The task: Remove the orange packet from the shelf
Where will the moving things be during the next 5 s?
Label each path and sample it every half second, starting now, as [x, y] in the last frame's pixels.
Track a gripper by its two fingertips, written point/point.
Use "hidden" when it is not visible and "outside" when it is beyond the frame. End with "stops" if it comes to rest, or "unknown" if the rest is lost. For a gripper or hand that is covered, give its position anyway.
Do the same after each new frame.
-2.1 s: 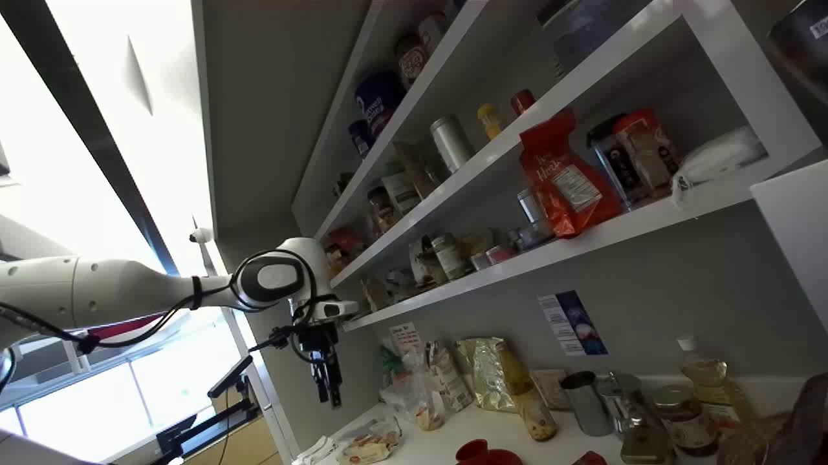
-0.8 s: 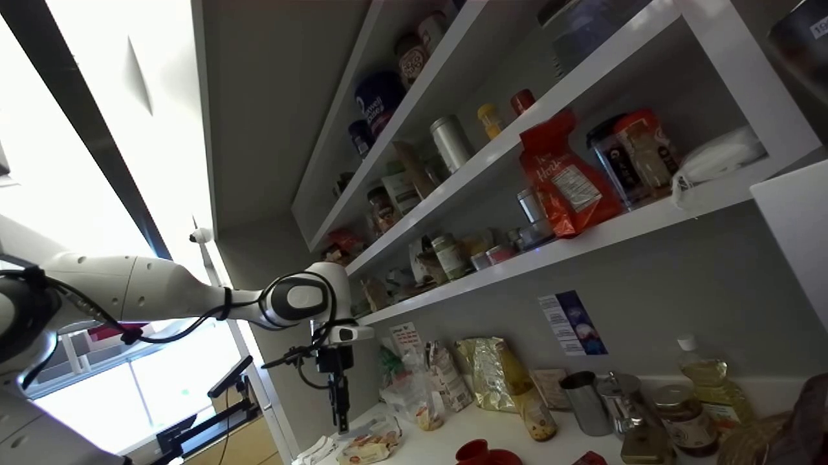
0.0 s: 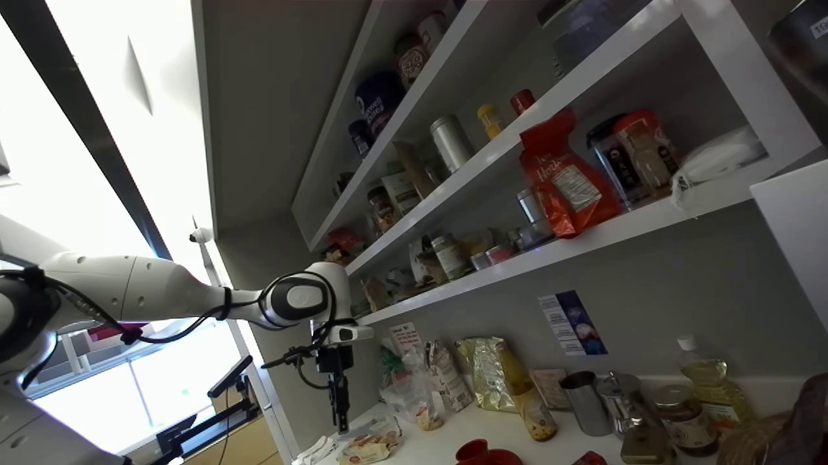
gripper: [346, 434]/[341, 426] [346, 434]/[341, 426] [353, 434]/[349, 426] [407, 411]/[405, 408] [450, 354]/[450, 360] [459, 296]/[464, 306] [458, 258]/[464, 270] [474, 234]/[477, 251] [503, 210]/[502, 230] [531, 176]/[528, 203] [552, 173]/[539, 202]

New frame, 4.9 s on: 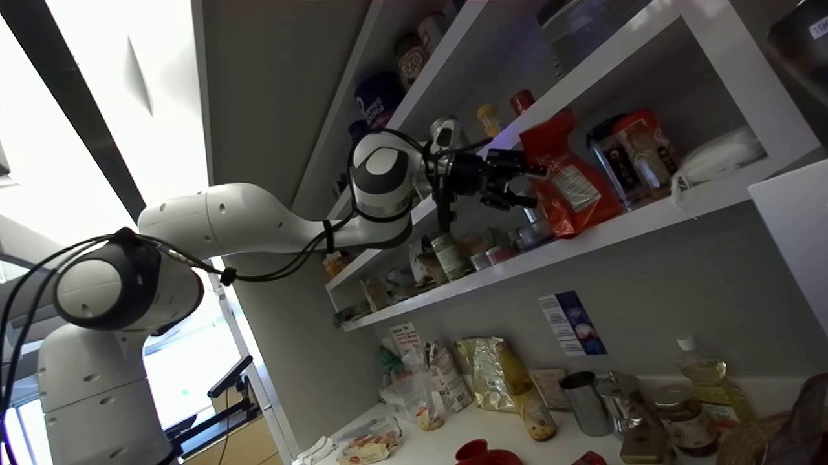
orange packet: [567, 178] [567, 178] [567, 178] [564, 183] [523, 203] [459, 240] [415, 296] [404, 352] [409, 399] [423, 425] [430, 421]
gripper: [550, 173]/[538, 202] [562, 175]/[543, 204] [570, 182]/[558, 199] [561, 193]/[561, 194] [523, 213]/[523, 213] [462, 250]/[461, 250] [417, 308]/[416, 308] [400, 362]/[400, 362] [406, 409]/[406, 409] [419, 433]/[419, 434] [426, 427]/[426, 428]

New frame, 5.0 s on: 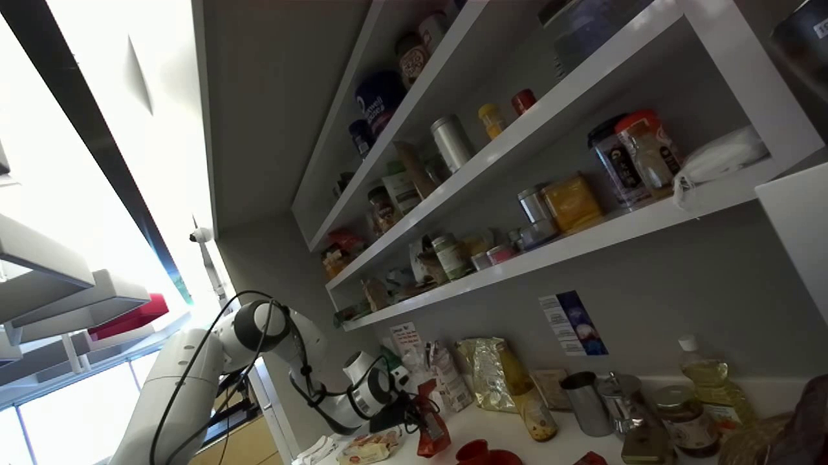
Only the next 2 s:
orange packet: [430, 421] [429, 429] [425, 431] [415, 438] [415, 438]
gripper: [426, 427]/[426, 428] [425, 436]/[424, 436] [422, 445]/[412, 448] [396, 435]/[372, 439] [375, 412]/[351, 418]

